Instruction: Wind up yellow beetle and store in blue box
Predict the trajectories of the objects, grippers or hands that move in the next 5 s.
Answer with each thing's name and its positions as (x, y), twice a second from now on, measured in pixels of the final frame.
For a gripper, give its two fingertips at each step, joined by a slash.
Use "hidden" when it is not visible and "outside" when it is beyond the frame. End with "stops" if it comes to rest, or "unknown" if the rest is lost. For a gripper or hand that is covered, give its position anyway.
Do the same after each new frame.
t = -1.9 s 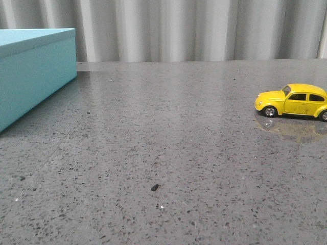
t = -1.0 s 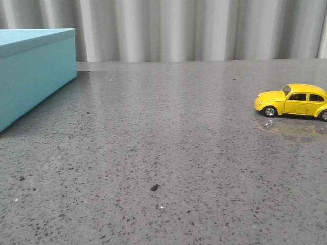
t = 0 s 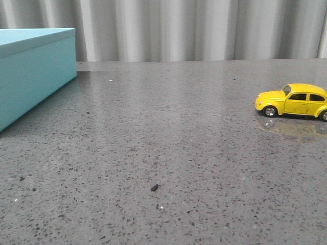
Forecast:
robot's right gripper: outside outside outside outside outside outside outside (292, 36)/(292, 36) (283, 67)/(283, 67) (281, 73)/(281, 73) (277, 75)/(277, 75)

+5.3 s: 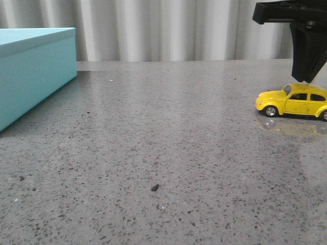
yellow toy beetle car: (295, 102) (295, 102) (295, 102) (294, 102) (292, 102) (300, 103) (317, 106) hidden hidden (190, 95) (159, 92)
robot's right gripper: (277, 79)/(277, 79) (280, 80)/(280, 80) (280, 81)/(280, 81) (280, 84)/(280, 84) (280, 84)/(280, 84) (288, 92)/(289, 92) (317, 95)/(317, 95) outside outside outside outside

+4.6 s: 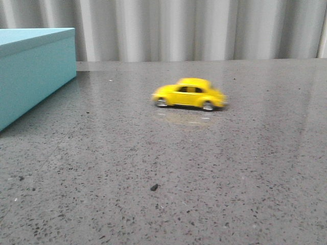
yellow toy beetle car: (190, 95) (151, 91) (113, 88) (89, 86) stops
robot's left gripper: outside outside outside outside outside outside outside (78, 6)/(83, 16) (96, 37)/(101, 45) (87, 45)/(87, 57) (92, 61)/(91, 77)

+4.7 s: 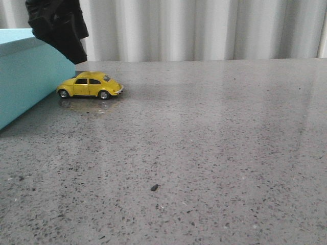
yellow toy beetle car: (89, 86) (89, 86) (89, 86) (89, 86) (91, 86) (102, 48) (104, 3) hidden (4, 27) hidden hidden
robot's left gripper: (88, 43)/(88, 58) (94, 63)/(92, 80) (98, 76)/(96, 92) (100, 79)/(99, 91) (100, 80)/(99, 89) (110, 43)/(110, 50) outside outside (5, 21)/(17, 22) outside/(10, 65) outside/(13, 66)

